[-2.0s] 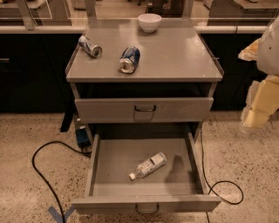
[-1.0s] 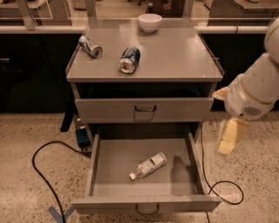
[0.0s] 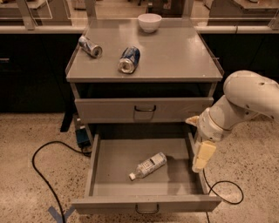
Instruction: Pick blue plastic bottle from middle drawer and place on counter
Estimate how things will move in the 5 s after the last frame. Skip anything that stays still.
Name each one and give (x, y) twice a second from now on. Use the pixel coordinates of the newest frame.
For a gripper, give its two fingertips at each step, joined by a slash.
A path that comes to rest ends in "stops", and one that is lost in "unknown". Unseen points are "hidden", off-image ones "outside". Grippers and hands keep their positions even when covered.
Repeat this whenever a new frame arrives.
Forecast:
clear plastic bottle: (149, 166) (149, 166) (149, 166) (149, 166) (149, 166) (149, 166) (149, 166) (149, 166) (148, 167) (147, 169) (147, 172)
robot gripper: (196, 171)/(186, 121) (185, 178)/(176, 130) (165, 184)/(160, 139) (155, 186)/(154, 144) (151, 187)/(152, 146) (149, 185)/(150, 146) (146, 181)/(147, 145) (145, 180)/(145, 146) (145, 186)/(145, 151) (144, 189)/(145, 156) (143, 184)/(144, 161)

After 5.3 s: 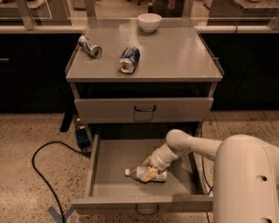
clear plastic bottle: (147, 174) (148, 161) (150, 142) (152, 123) (153, 116) (160, 94) (167, 66) (169, 39) (169, 28) (170, 24) (168, 25)
robot gripper: (143, 180)/(143, 165) (143, 167)/(143, 151) (144, 148)/(145, 131) (145, 129)/(146, 111) (145, 123)/(146, 105) (152, 101)/(153, 82) (157, 73)/(159, 51) (159, 47)/(162, 24) (158, 36)/(162, 14) (159, 31)/(163, 9) (159, 32)/(162, 10)

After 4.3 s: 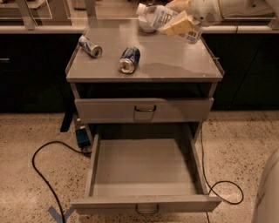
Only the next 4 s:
clear plastic bottle: (171, 23) (169, 24) (167, 30) (166, 39) (166, 47) (166, 53) (166, 53) (166, 55) (165, 60)
robot gripper: (160, 30)/(163, 8) (159, 31)/(162, 10) (159, 37)/(162, 17) (159, 45)/(161, 27) (158, 53)/(161, 37) (158, 58)/(160, 43) (158, 58)/(160, 43) (158, 61)/(162, 40) (160, 70)/(170, 31)

